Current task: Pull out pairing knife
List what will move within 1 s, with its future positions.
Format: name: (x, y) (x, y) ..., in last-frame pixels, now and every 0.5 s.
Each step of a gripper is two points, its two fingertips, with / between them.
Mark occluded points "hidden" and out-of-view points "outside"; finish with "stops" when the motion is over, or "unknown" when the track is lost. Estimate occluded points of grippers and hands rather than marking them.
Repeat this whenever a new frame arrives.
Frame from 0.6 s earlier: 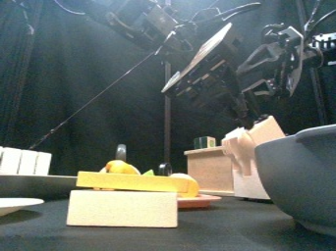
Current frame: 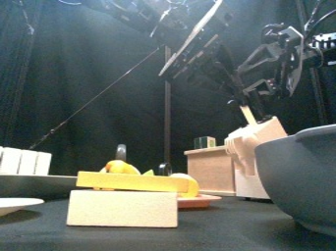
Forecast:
paring knife: (245, 107) (215, 80) (164, 77)
left gripper: (239, 98)/(242, 92) (208, 69)/(211, 64) (157, 68)/(159, 62)
right gripper: (238, 72)/(243, 93) (234, 75)/(235, 95) (230, 65)/(230, 85)

